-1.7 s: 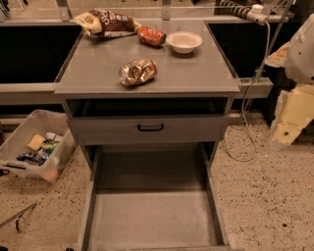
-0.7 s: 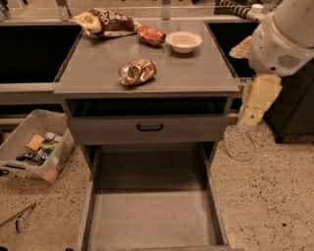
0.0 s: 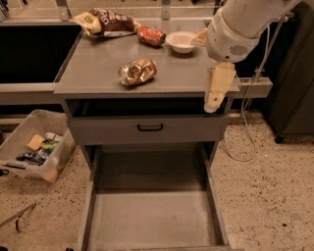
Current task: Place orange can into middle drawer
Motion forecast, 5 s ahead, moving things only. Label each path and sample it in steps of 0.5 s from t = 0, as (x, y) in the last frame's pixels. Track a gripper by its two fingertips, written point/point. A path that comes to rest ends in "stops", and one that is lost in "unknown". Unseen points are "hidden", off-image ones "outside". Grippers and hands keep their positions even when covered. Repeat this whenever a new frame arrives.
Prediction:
crushed orange-gold can: (138, 72) (138, 72) (138, 72) (138, 72) (138, 72) (138, 72) (138, 72) (138, 72) (138, 72) (137, 71) (143, 62)
robot gripper: (209, 110)/(191, 43) (182, 103)/(162, 41) (169, 97)/(148, 39) (164, 92)/(142, 37) (160, 89)/(138, 38) (157, 87)/(136, 40) (154, 86)/(133, 42) (152, 87)/(131, 45) (149, 88)/(130, 51) (143, 81)/(134, 60) (147, 74)/(142, 52)

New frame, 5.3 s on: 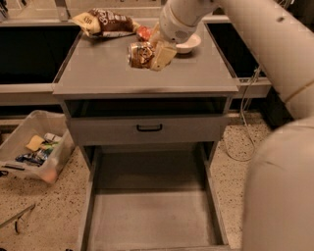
crushed orange-gold can: (149, 55) (145, 78) (143, 93) (146, 106) (155, 120) (161, 140) (159, 173) (159, 175) (154, 188) (149, 201) (147, 200)
robot gripper: (154, 68)/(149, 45) (151, 92)/(146, 68) (149, 107)/(144, 83) (152, 119)/(146, 95) (160, 135)/(157, 110) (166, 156)/(163, 130) (165, 189)/(162, 164) (164, 191)/(161, 167) (158, 202)/(156, 181) (152, 214)/(152, 195) (150, 213)/(150, 194)

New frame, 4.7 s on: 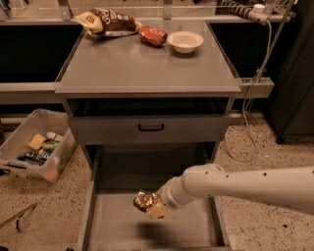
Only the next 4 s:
crushed orange-gold can: (148, 203) (147, 198) (144, 198) (140, 200) (136, 201) (141, 206) (146, 210) stops
robot gripper: (151, 216)/(151, 197) (149, 211)/(150, 193) (145, 211)/(146, 193) (141, 212)/(143, 195) (136, 213)/(139, 197) (141, 217)/(143, 201) (145, 222)/(148, 205) stops

